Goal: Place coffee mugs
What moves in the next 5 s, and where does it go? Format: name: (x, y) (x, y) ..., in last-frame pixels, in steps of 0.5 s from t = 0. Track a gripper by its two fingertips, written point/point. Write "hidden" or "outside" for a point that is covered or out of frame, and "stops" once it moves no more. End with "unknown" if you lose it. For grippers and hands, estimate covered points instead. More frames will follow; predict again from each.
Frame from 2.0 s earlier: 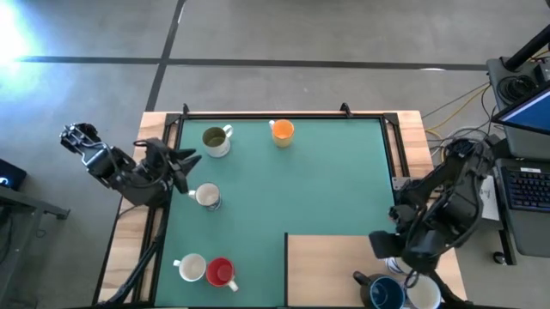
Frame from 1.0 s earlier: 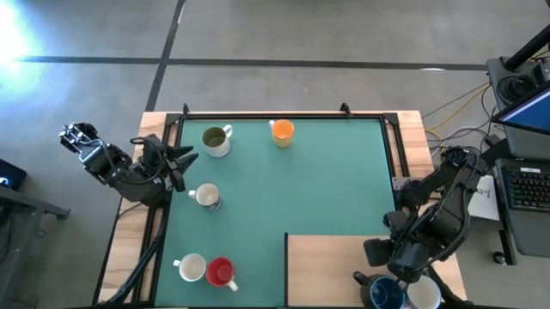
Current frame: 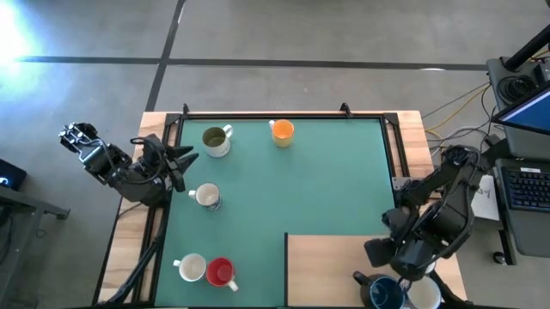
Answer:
white mug with green interior: (217, 142) (217, 142) (217, 142) (217, 142) (216, 142) (215, 143) (214, 144) (242, 154) (273, 178) (297, 202) (318, 221)
robot's left gripper: (194, 149)/(198, 154) (210, 175)/(213, 180) (220, 172)/(225, 177) (229, 149)/(234, 154) (220, 140)/(225, 144) (219, 143)/(224, 147) (223, 149)/(223, 150) (241, 155)/(241, 155) (268, 187)/(268, 187) (295, 214)/(295, 214) (311, 235)/(311, 235)
robot's right gripper: (388, 256)/(391, 255) (352, 208)/(354, 207) (353, 186)/(355, 184) (353, 184)/(354, 182) (346, 171)/(351, 164) (334, 161)/(340, 153) (332, 158)/(337, 151) (335, 158)/(339, 151) (338, 172)/(338, 164) (349, 178)/(349, 170) (355, 181)/(356, 174)

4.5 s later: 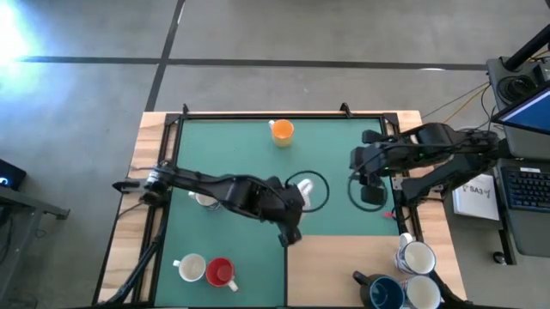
white mug with green interior: (297, 202) (318, 221) (314, 240) (313, 244) (312, 247) (310, 248) (309, 249) (308, 249) (316, 249) (337, 252) (351, 250)
robot's left gripper: (295, 214)/(295, 214) (311, 235)/(311, 235) (306, 250)/(306, 251) (301, 255)/(301, 255) (304, 258)/(304, 258) (310, 259)/(310, 264) (313, 244)/(314, 250) (281, 222)/(282, 227) (269, 213)/(270, 219) (269, 211)/(270, 217) (270, 206)/(272, 211)
robot's right gripper: (349, 178)/(349, 170) (355, 181)/(356, 174) (345, 199)/(345, 193) (338, 224)/(337, 217) (333, 234)/(331, 226) (335, 239)/(333, 230) (330, 239)/(330, 231) (312, 237)/(315, 230) (316, 238)/(319, 234) (343, 239)/(345, 235) (362, 238)/(364, 233)

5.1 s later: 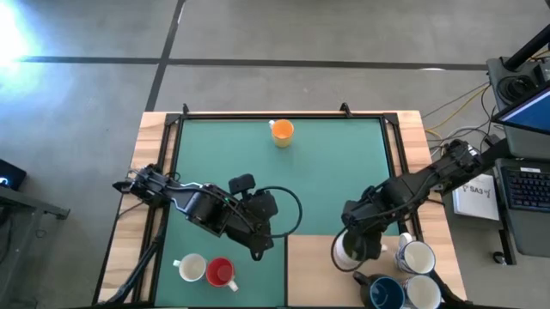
white mug with green interior: (353, 249) (362, 246) (360, 247) (360, 248) (360, 248) (362, 249) (368, 251) (373, 252) (378, 253) stops
robot's left gripper: (270, 206)/(272, 211) (271, 204)/(273, 208) (271, 204)/(273, 208) (271, 204)/(273, 208) (268, 205)/(270, 210) (267, 205)/(269, 210) (266, 204)/(268, 209) (266, 204)/(268, 209) (266, 204)/(268, 209) (265, 204)/(267, 208) (259, 209)/(260, 214)
robot's right gripper: (366, 239)/(367, 234) (379, 240)/(380, 235) (362, 238)/(363, 233) (334, 233)/(335, 229) (331, 240)/(332, 235) (341, 243)/(342, 238) (350, 246)/(351, 241) (354, 250)/(354, 245) (361, 253)/(361, 248) (345, 236)/(345, 231) (320, 205)/(321, 201)

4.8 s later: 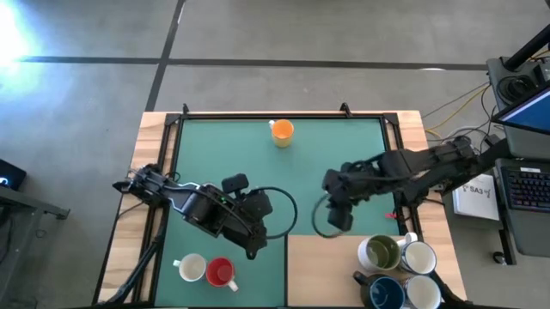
mug with orange interior: (282, 133) (282, 133) (282, 133) (282, 133) (282, 133) (282, 133) (282, 133) (284, 133) (288, 134) (292, 136) (299, 154)
robot's left gripper: (262, 207)/(263, 211) (245, 202)/(246, 207) (227, 173)/(229, 177) (217, 149)/(220, 153) (201, 129)/(204, 133) (189, 123)/(192, 127) (187, 121)/(190, 125) (187, 121)/(190, 125) (187, 121)/(190, 125) (187, 121)/(190, 124) (184, 126)/(187, 129)
robot's right gripper: (329, 208)/(330, 203) (314, 205)/(315, 201) (295, 181)/(297, 177) (287, 155)/(289, 151) (280, 143)/(281, 140) (278, 138)/(279, 135) (282, 139)/(284, 136) (286, 142)/(287, 138) (285, 140)/(285, 139) (289, 141)/(289, 141) (296, 161)/(296, 161)

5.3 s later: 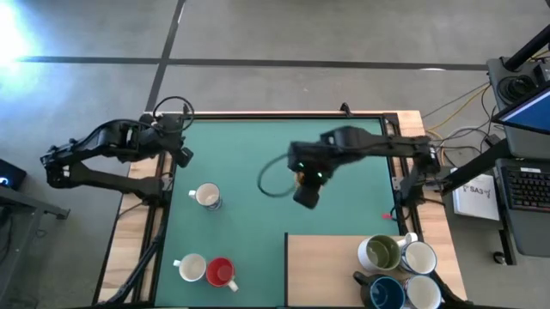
mug with orange interior: (306, 176) (317, 211) (328, 246) (334, 266) (335, 265) (335, 264) (338, 257) stops
robot's left gripper: (182, 135)/(185, 137) (185, 133)/(188, 135) (198, 132)/(201, 134) stops
robot's right gripper: (303, 187)/(303, 187) (319, 228)/(319, 228) (332, 269)/(332, 269) (343, 286)/(343, 286) (346, 289)/(346, 289) (342, 286)/(342, 286) (343, 273)/(343, 273) (344, 275)/(344, 275) (344, 275)/(344, 274) (345, 282)/(343, 273) (339, 252)/(340, 244)

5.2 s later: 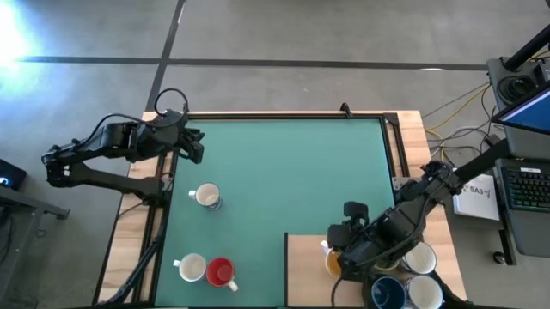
mug with orange interior: (339, 260) (341, 262) (342, 268) (344, 279) (345, 286) (345, 288) stops
robot's left gripper: (201, 131)/(204, 134) (200, 131)/(203, 134) (199, 131)/(202, 133) (199, 131)/(202, 133) (199, 131)/(202, 133) (199, 131)/(202, 133) (199, 131)/(202, 133) (199, 131)/(202, 133) (198, 131)/(201, 134) (198, 132)/(201, 134) (203, 147)/(205, 150)
robot's right gripper: (338, 247)/(339, 239) (342, 248)/(343, 242) (345, 255)/(345, 254) (347, 268)/(347, 267) (346, 271)/(346, 271) (346, 273)/(346, 272) (346, 275)/(346, 275) (346, 276)/(346, 275) (350, 282)/(349, 277) (352, 282)/(351, 276) (331, 260)/(331, 255)

